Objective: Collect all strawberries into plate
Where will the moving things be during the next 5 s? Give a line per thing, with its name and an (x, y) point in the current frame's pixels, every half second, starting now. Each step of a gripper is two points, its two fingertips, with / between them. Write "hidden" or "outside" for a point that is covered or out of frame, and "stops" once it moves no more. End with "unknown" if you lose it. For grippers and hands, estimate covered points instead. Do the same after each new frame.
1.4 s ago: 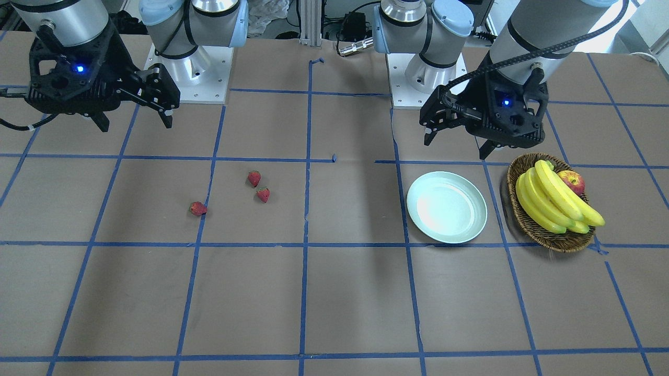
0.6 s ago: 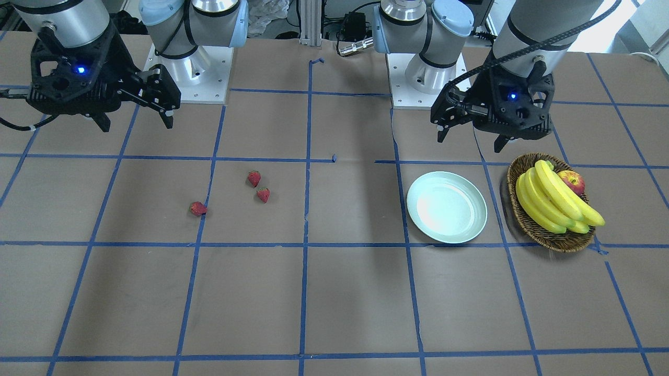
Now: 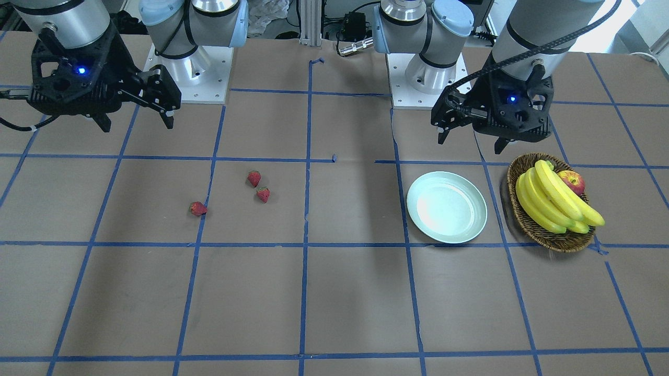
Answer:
red strawberry: (198, 209) (198, 209) (198, 209) (198, 209) (198, 209) (198, 209) (198, 209) (198, 209) (199, 211) (204, 218) (225, 219)
robot's left gripper: (494, 149)/(442, 141) (485, 149)/(435, 140) (483, 150)/(433, 141) (480, 152)/(431, 143) stops
robot's right gripper: (169, 125)/(111, 128) (169, 125)/(112, 128) (175, 134)/(120, 137) (194, 172)/(147, 175) (210, 196)/(171, 198) (211, 203)/(173, 205) (212, 205)/(175, 207) (210, 207)/(182, 209) (207, 212)/(186, 213) (202, 218)/(187, 219) (242, 220)/(227, 220)

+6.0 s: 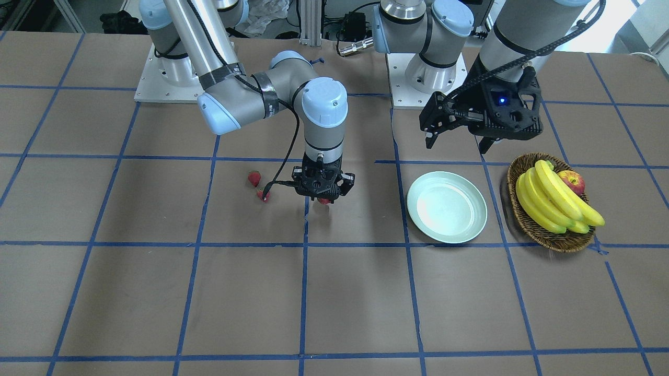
red strawberry: (262, 194) (262, 194) (262, 194) hidden hidden hidden hidden hidden (355, 203) (350, 203) (343, 205)
robot's right gripper: (330, 200)/(314, 198) (322, 201)/(287, 196) (281, 194)/(245, 191) (283, 193)/(249, 192) (282, 192)/(253, 192) (274, 193)/(258, 194) (275, 196)/(263, 196) (322, 194)/(310, 194) (360, 200)/(347, 199) (367, 202)/(346, 201) (334, 194)/(297, 191)

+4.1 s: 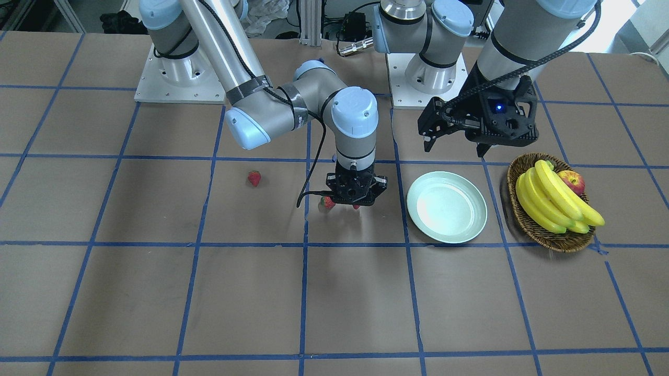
red strawberry: (355, 203) (348, 204) (342, 205) stops
red strawberry: (254, 179) (254, 179) (254, 179) (254, 179) (254, 179) (254, 179) (257, 185) (264, 192) (300, 196) (336, 201) (360, 204)
robot's right gripper: (362, 201)/(350, 200) (369, 201)/(339, 199) (317, 190)/(278, 186) (276, 174)/(239, 173) (274, 172)/(240, 171) (264, 173)/(240, 173) (257, 178)/(246, 178) (282, 189)/(270, 188) (346, 187)/(334, 186) (366, 198)/(354, 196) (361, 191)/(335, 187)

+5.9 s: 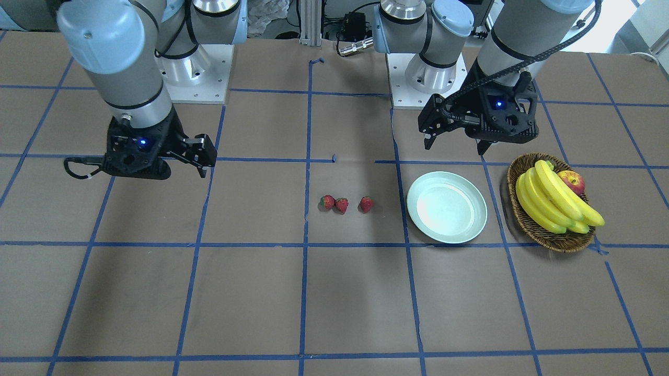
robot's left gripper: (476, 151)/(429, 146) (476, 151)/(428, 147) (477, 152)/(429, 147) (484, 158)/(434, 154) (449, 174)/(403, 170) (402, 204)/(364, 202) (386, 212)/(352, 210) (383, 212)/(366, 212) (378, 204)/(363, 203) (377, 199)/(363, 199) (393, 200)/(380, 200)
robot's right gripper: (206, 175)/(159, 171) (187, 161)/(134, 161) (181, 135)/(126, 139) (183, 127)/(128, 131) stops

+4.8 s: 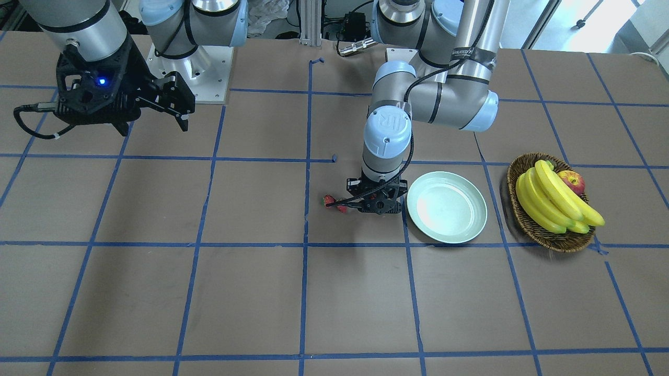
red strawberry: (342, 205) (342, 205) (342, 205) (342, 205) (342, 205) (342, 205) (342, 205) (342, 205) (351, 205) (379, 204) (408, 204)
red strawberry: hidden hidden (436, 199) (439, 191) (441, 184) (441, 184) (441, 184) (441, 184) (441, 184) hidden hidden
robot's left gripper: (381, 201)/(368, 200) (427, 198)/(413, 199) (443, 194)/(420, 196) (401, 205)/(364, 207) (374, 203)/(339, 209) (369, 192)/(343, 214) (360, 189)/(339, 214) (350, 191)/(331, 216) (347, 196)/(334, 212) (358, 202)/(351, 211) (415, 201)/(408, 211)

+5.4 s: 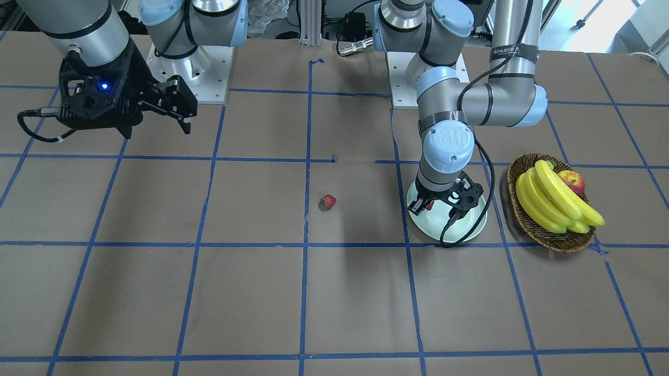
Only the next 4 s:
red strawberry: (328, 202) (328, 202) (328, 202) (328, 202) (341, 204) (372, 209) (403, 214) hidden hidden
robot's left gripper: (429, 196)/(421, 206) (419, 188)/(397, 213) (362, 191)/(336, 213) (341, 187)/(315, 206) (336, 193)/(318, 206) (335, 203)/(324, 211) (400, 206)/(388, 214) (449, 202)/(437, 209) (465, 196)/(435, 211)

